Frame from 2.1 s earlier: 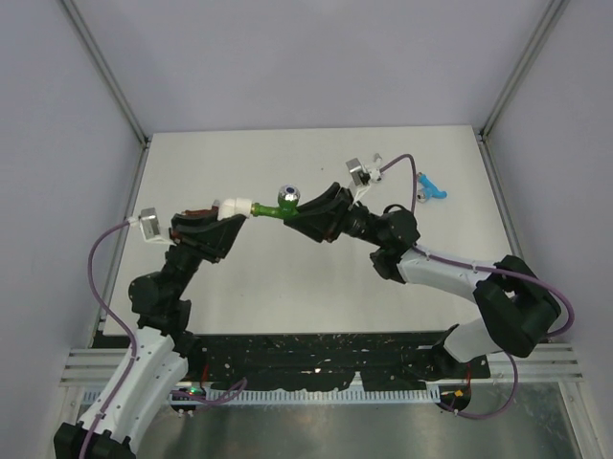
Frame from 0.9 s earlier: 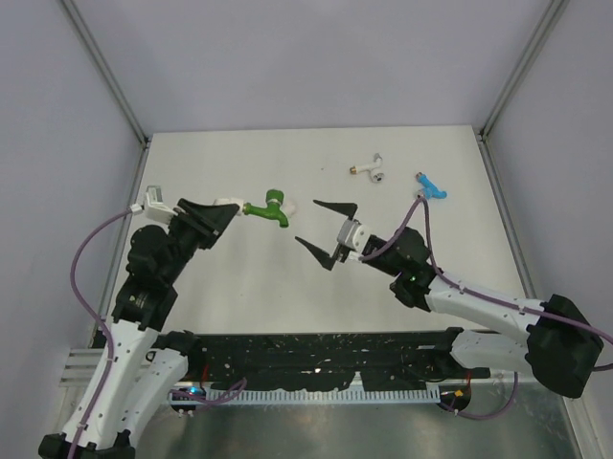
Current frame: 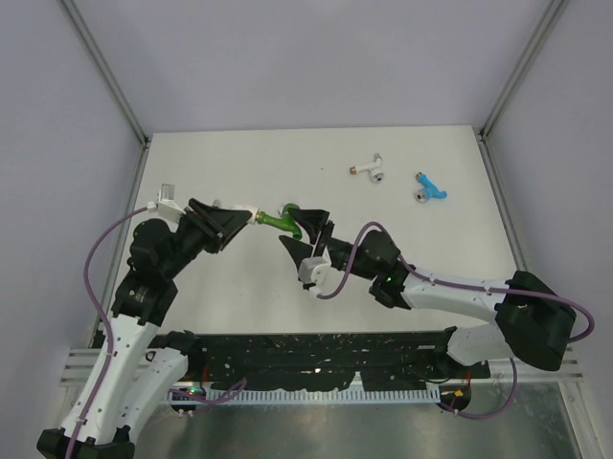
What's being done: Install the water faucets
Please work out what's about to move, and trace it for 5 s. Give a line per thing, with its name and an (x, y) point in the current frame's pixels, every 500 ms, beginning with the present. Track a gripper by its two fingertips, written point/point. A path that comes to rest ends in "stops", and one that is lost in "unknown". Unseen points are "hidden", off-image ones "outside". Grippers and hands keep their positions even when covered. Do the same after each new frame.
green faucet: (282, 220) (284, 218) (284, 209) (273, 200) (260, 196) (262, 203) (272, 212) (275, 215) (274, 209) (274, 202) (262, 207)
white elbow fitting: (244, 214) (246, 207) (244, 202) (232, 199) (219, 196) (223, 198) (234, 202) (238, 203) (234, 207) (232, 211) (220, 202)
robot's left gripper: (244, 219)/(248, 212) (246, 210)/(249, 205) (246, 206)/(249, 209) (238, 196)/(245, 203) (217, 197)/(224, 199) (219, 198)/(226, 196) (236, 209)/(242, 205) (240, 209)/(245, 206) (234, 206)/(240, 211) (233, 206)/(239, 218) (221, 202)/(227, 210)
robot's right gripper: (280, 236)/(287, 211) (275, 225)/(279, 213) (281, 211)/(284, 205) (278, 199)/(277, 202) (295, 193)/(304, 185) (290, 236)/(305, 204) (280, 229)/(296, 200) (273, 222)/(279, 208) (275, 215)/(279, 203) (277, 206)/(276, 204) (298, 187)/(304, 178)

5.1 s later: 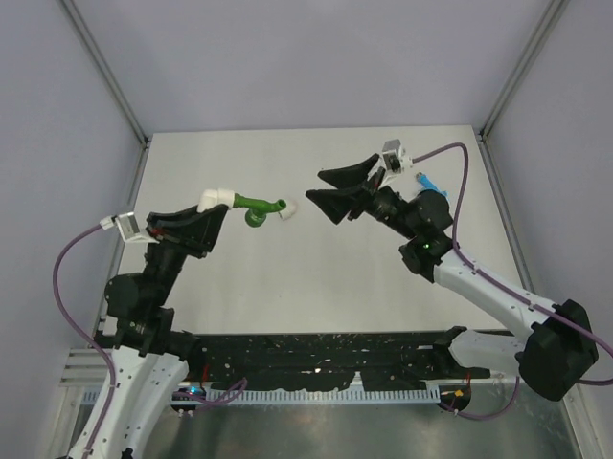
green faucet: (258, 208) (264, 221) (267, 228) (268, 229) (270, 226) (275, 207) (270, 200) (266, 210) (270, 212) (274, 214) (282, 201)
white elbow fitting: (216, 200) (226, 206) (233, 209) (236, 209) (237, 207) (235, 205) (228, 206) (225, 205) (232, 202) (236, 202) (240, 192)
robot's left gripper: (217, 198)/(224, 201) (229, 208)/(235, 204) (231, 215)/(237, 209) (236, 215)/(241, 209) (236, 212)/(241, 206) (237, 207)/(242, 208) (232, 206)/(236, 212) (222, 201)/(226, 203) (232, 205)/(235, 201) (238, 205)/(240, 202) (242, 194)/(245, 193)
robot's right gripper: (307, 192)/(318, 174) (286, 240)/(302, 207) (282, 233)/(286, 216) (270, 232)/(270, 220) (271, 228)/(275, 221) (279, 213)/(283, 203) (277, 201)/(275, 199) (300, 192)/(313, 175) (289, 239)/(307, 200) (273, 238)/(287, 206) (273, 217)/(281, 203)

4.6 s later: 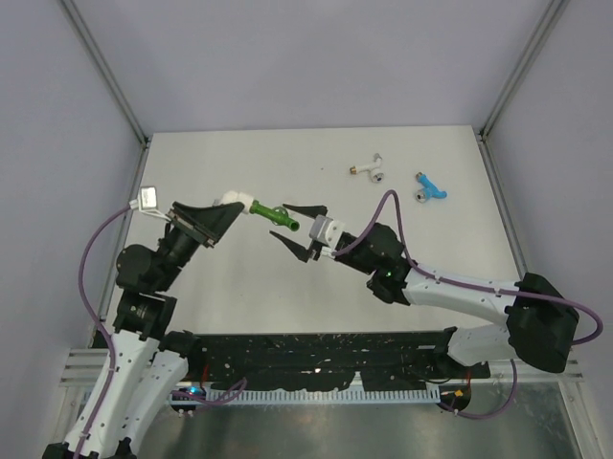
green faucet: (275, 214) (284, 195) (278, 192) (263, 203) (261, 213) (264, 222) (263, 227) (269, 221) (293, 207) (332, 198) (412, 219)
white elbow fitting: (238, 202) (241, 189) (239, 186) (229, 188) (228, 194) (233, 202) (234, 206) (249, 216) (285, 224) (329, 226) (393, 238)
robot's left gripper: (239, 203)/(241, 201) (243, 190)/(247, 193) (238, 184)/(244, 190) (224, 188)/(231, 188) (224, 197)/(231, 193) (231, 207)/(237, 203) (234, 210)/(239, 206) (238, 209)/(242, 208) (231, 208)/(234, 209) (191, 209)/(225, 210) (174, 238)/(212, 235)
robot's right gripper: (271, 231)/(282, 206) (279, 204)/(285, 194) (277, 196)/(278, 197) (299, 190)/(312, 182) (288, 239)/(304, 207) (265, 241)/(276, 215) (261, 230)/(270, 214) (266, 226)/(272, 214) (277, 219)/(282, 209) (331, 198)/(339, 195) (413, 219)/(418, 224)

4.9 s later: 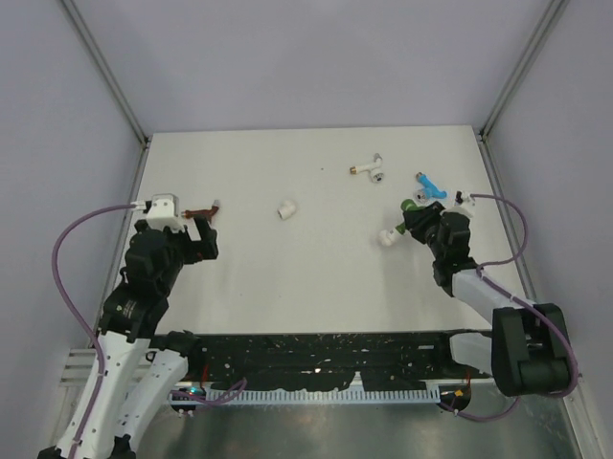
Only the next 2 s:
green faucet: (408, 216) (434, 239) stops
white elbow fitting: (390, 236) (412, 253) stops
robot's left gripper: (176, 232)/(214, 230) (162, 239)/(201, 234) (158, 240)/(198, 235) (137, 248)/(177, 238) (109, 259)/(150, 246)
robot's right gripper: (405, 213)/(411, 218) (431, 235)/(434, 243) (447, 225)/(464, 250) (491, 186)/(521, 212) (505, 199)/(550, 216)

